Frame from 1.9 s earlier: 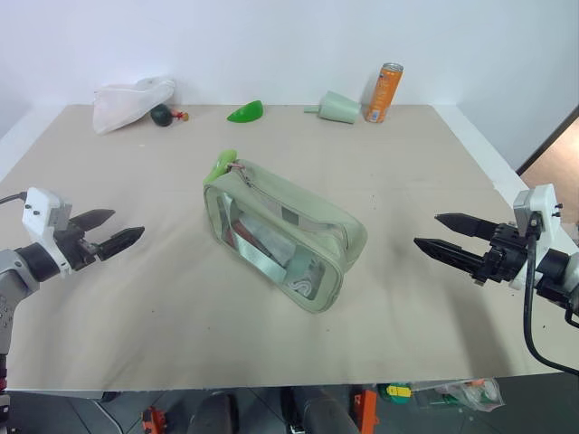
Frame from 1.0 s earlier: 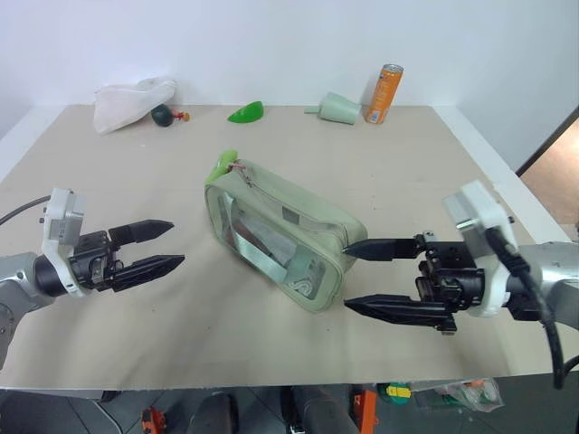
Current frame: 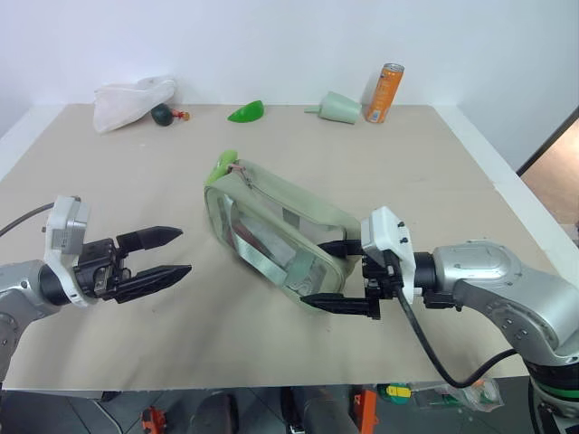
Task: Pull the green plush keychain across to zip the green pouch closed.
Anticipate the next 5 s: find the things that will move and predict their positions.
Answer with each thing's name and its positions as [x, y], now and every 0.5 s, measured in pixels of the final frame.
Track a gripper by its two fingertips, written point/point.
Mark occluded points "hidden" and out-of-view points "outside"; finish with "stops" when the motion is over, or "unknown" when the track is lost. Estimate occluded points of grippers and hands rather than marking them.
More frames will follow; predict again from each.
green pouch with clear window: [284, 235] [283, 235] [287, 221] [279, 211] [275, 214] [278, 230] [280, 230] stops
green plush keychain: [221, 167] [219, 171] [207, 187] [191, 189] [187, 190] [200, 189] [202, 189] stops
left gripper: [184, 231]/[193, 267] [181, 236]/[191, 270] [178, 240]/[188, 273] [156, 242]/[166, 273] [150, 242]/[159, 272] [155, 235]/[164, 265] [163, 223]/[172, 252] [172, 210]/[180, 239] [176, 194]/[186, 221] [173, 188]/[192, 201] [182, 187]/[199, 194]
right gripper: [317, 245]/[299, 298] [323, 249]/[308, 271] [335, 219]/[324, 236] [325, 198]/[315, 214] [321, 201]/[312, 220] [316, 216]/[314, 250] [337, 218]/[334, 259] [357, 219]/[353, 267] [358, 231]/[353, 255] [356, 235]/[349, 246] [354, 236]/[348, 246]

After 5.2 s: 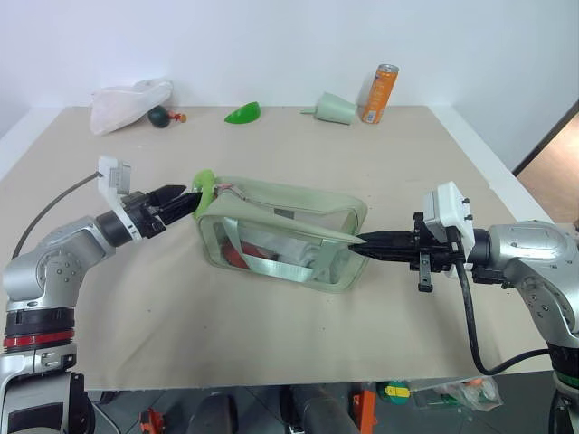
green pouch with clear window: [282, 233] [282, 233] [279, 234] [278, 234] [278, 234] [278, 234] [275, 240] [274, 245] [282, 247] [285, 246] [286, 245]
green plush keychain: [204, 192] [206, 186] [247, 164] [263, 186] [260, 186] [259, 185] [256, 194] [257, 204] [273, 219] [282, 214] [283, 212]
left gripper: [187, 186]/[203, 193] [203, 181]/[204, 184] [238, 153]/[242, 156] [229, 169]/[241, 182] [179, 156]/[188, 166] [201, 218]/[209, 236] [202, 231]/[208, 241] [205, 243]/[209, 246] [217, 248]/[220, 252] [218, 237]/[222, 240] [219, 236]/[223, 239]
right gripper: [354, 237]/[347, 247] [354, 236]/[347, 246] [352, 234]/[345, 245] [351, 235]/[344, 245] [349, 235]/[343, 246] [348, 235]/[341, 246] [348, 236]/[342, 246] [353, 223]/[347, 238] [379, 157]/[373, 193] [328, 170]/[321, 212] [286, 178]/[287, 217]

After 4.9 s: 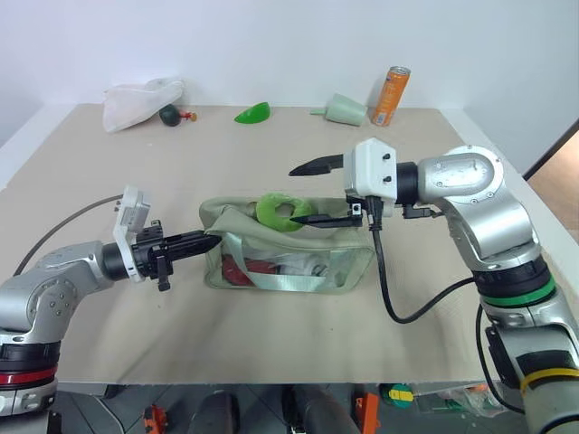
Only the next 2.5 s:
green pouch with clear window: [286, 245] [289, 244] [289, 243] [293, 244] [305, 242] [295, 241]
green plush keychain: [283, 212] [280, 213] [285, 203] [402, 187] [418, 232] [387, 246]
left gripper: [219, 236]/[223, 239] [221, 235]/[224, 238] [221, 235]/[224, 238] [223, 237]/[227, 239] [231, 241]/[234, 243] [223, 236]/[227, 238]
right gripper: [289, 174]/[289, 219] [273, 196]/[277, 211] [280, 184]/[280, 196] [402, 170]/[399, 182] [414, 221]/[413, 228] [375, 227]/[378, 240]

